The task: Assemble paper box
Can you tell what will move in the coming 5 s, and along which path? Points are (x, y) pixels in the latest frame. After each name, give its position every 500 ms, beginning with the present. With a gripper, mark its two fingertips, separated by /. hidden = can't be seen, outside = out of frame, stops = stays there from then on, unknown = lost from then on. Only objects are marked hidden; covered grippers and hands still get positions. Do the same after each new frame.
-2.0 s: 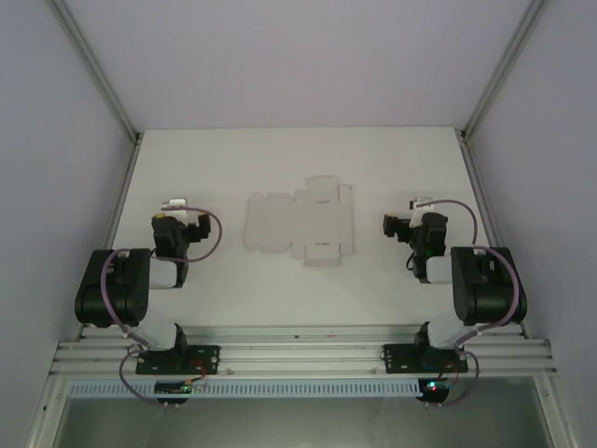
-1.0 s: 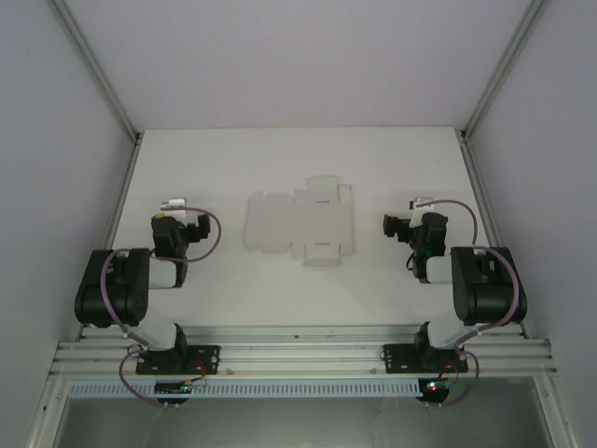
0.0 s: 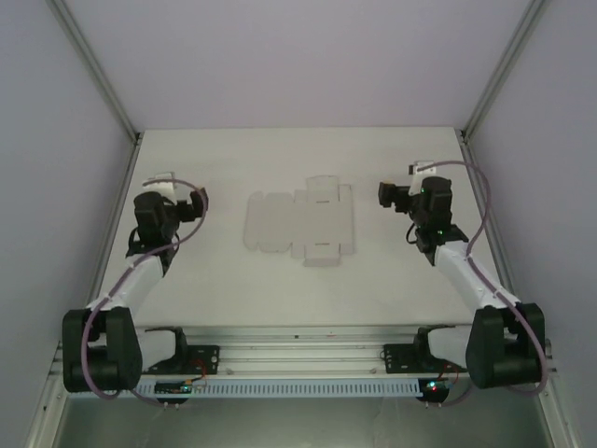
white paper box blank: (301, 222) (301, 222) (301, 222) (301, 222) (301, 221) (301, 217) (303, 199) (306, 189) (304, 191) (303, 192) (300, 190)
robot's left gripper: (165, 191)/(198, 187) (213, 205)/(240, 202) (232, 215)/(257, 212) (241, 218)/(264, 214) (258, 218)/(275, 214) (268, 210)/(268, 210) (266, 196)/(266, 196) (259, 190)/(259, 191) (255, 195)/(255, 195) stops
robot's right gripper: (388, 180)/(422, 181) (343, 198)/(368, 200) (320, 212)/(347, 213) (324, 219)/(351, 220) (325, 218)/(351, 219) (328, 219)/(354, 220) (355, 203)/(384, 203) (370, 203)/(392, 203) (369, 203)/(384, 200) (359, 203)/(367, 197) (356, 194)/(356, 194)

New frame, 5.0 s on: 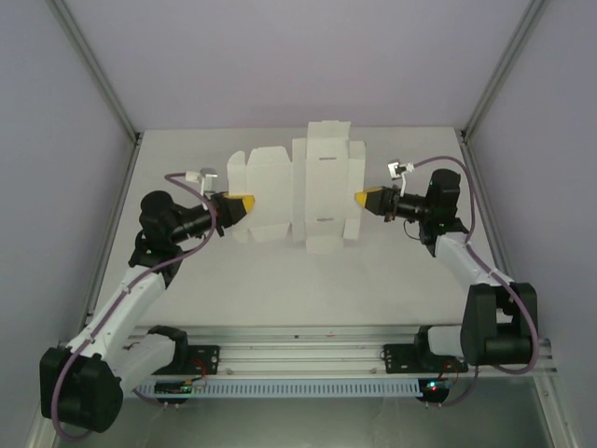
white paper box blank: (299, 189) (300, 195) (301, 215) (302, 234) (306, 244) (310, 249) (310, 252) (314, 260) (314, 261) (312, 255) (312, 251)
robot's left gripper: (252, 195)/(252, 196) (228, 195)/(250, 200) (206, 216)/(235, 212) (208, 224)/(236, 221) (214, 227)/(240, 223) (236, 205)/(261, 201) (265, 209)/(288, 210) (276, 214)/(299, 216) (277, 212)/(301, 214) (267, 217)/(291, 220) (223, 230)/(250, 227)
robot's right gripper: (357, 194)/(357, 194) (354, 200)/(355, 200) (355, 213)/(356, 213) (341, 208)/(341, 207) (327, 212)/(327, 211) (325, 212)/(325, 211) (325, 212)/(325, 211) (329, 218)/(329, 217) (330, 218)/(331, 217) (332, 213)/(332, 212) (334, 210)/(335, 209)

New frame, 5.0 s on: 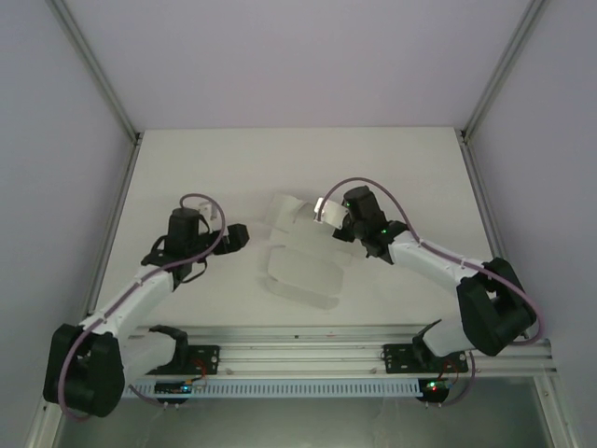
robot's left gripper: (218, 233)/(245, 228) (231, 238)/(255, 233) (251, 238)/(272, 237) (265, 230)/(286, 234) (270, 226)/(295, 232) (264, 227)/(291, 234) (234, 223)/(263, 225) (213, 229)/(242, 224) (215, 223)/(242, 216) (235, 219)/(260, 214) (259, 223)/(282, 224)
robot's right gripper: (334, 210)/(335, 209) (334, 210)/(334, 209) (334, 210)/(334, 210) (334, 211)/(334, 210) (334, 210)/(334, 210) (334, 212)/(335, 211) (333, 209)/(334, 209) (319, 202)/(319, 202) (322, 215)/(322, 215) stops

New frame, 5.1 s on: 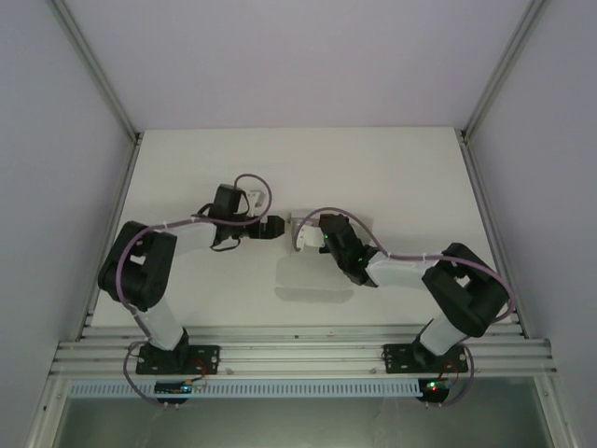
robot's left gripper: (262, 224)/(285, 225) (270, 219)/(294, 222) (269, 230)/(291, 236) (281, 225)/(298, 231) (288, 225)/(304, 233) (292, 227)/(306, 233) (298, 226)/(310, 233) (299, 234)/(308, 242) (299, 233)/(306, 239) (296, 231)/(304, 237) (301, 240)/(307, 246)
robot's right gripper: (322, 215)/(323, 215) (326, 212)/(326, 212) (328, 215)/(328, 214) (328, 215)/(328, 214) (328, 215)/(328, 215) (328, 216)/(328, 215) (328, 216)/(328, 216) (329, 222)/(329, 222) (329, 224)/(329, 224) stops

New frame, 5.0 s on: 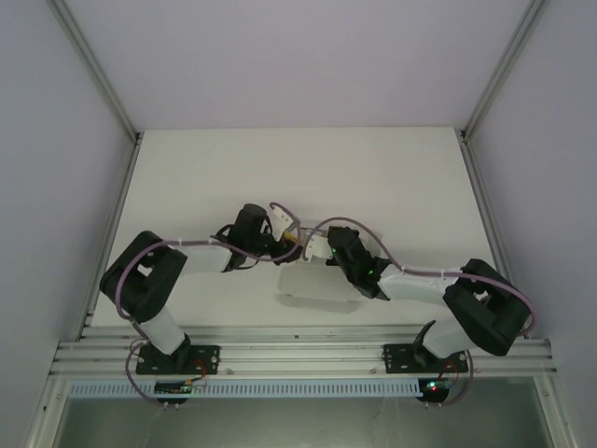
white paper box blank: (326, 263) (325, 260) (318, 266) (318, 259) (317, 259) (316, 258) (312, 257) (312, 257) (310, 258) stops
robot's left gripper: (301, 241)/(306, 247) (298, 235)/(306, 244) (285, 235)/(297, 248) (271, 229)/(284, 240) (283, 237)/(292, 246) (291, 230)/(295, 233) (294, 228)/(301, 233) (294, 227)/(301, 233) (298, 228)/(299, 229) (304, 232)/(304, 233) (303, 232)/(305, 233)
robot's right gripper: (330, 228)/(330, 227) (328, 224)/(328, 224) (320, 231)/(320, 231) (319, 223)/(319, 223) (318, 227)/(318, 227) (321, 228)/(321, 227) (321, 229)/(321, 229) (321, 230)/(321, 229) (324, 235)/(340, 213) (328, 204)/(351, 190) (320, 226)/(335, 217)

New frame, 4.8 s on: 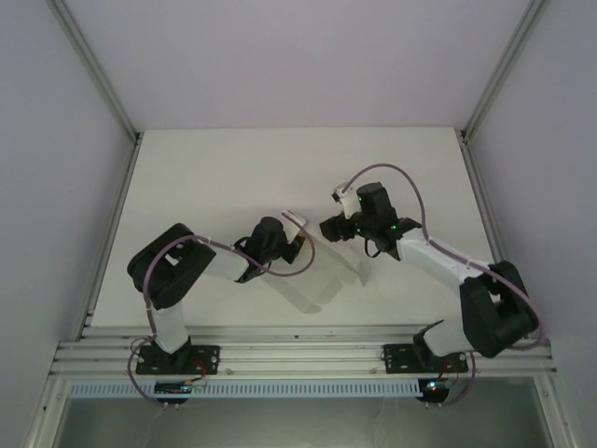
white paper box blank: (311, 263) (312, 261) (311, 260) (308, 257) (296, 250) (292, 250) stops
robot's left gripper: (304, 232)/(305, 233) (301, 231)/(305, 233) (298, 224)/(304, 228) (300, 222)/(301, 222) (274, 212)/(275, 212) (270, 221)/(271, 221) (268, 223)/(269, 223) (265, 223)/(266, 223) (263, 221)/(264, 221) (266, 221)/(267, 221) (269, 222)/(270, 222)
robot's right gripper: (323, 220)/(341, 210) (320, 225)/(333, 217) (319, 224)/(331, 217) (319, 223)/(332, 215) (330, 213)/(359, 201) (330, 225)/(358, 215) (314, 221)/(340, 214) (334, 222)/(364, 219) (342, 245)/(373, 243) (329, 240)/(358, 235) (319, 239)/(347, 232)

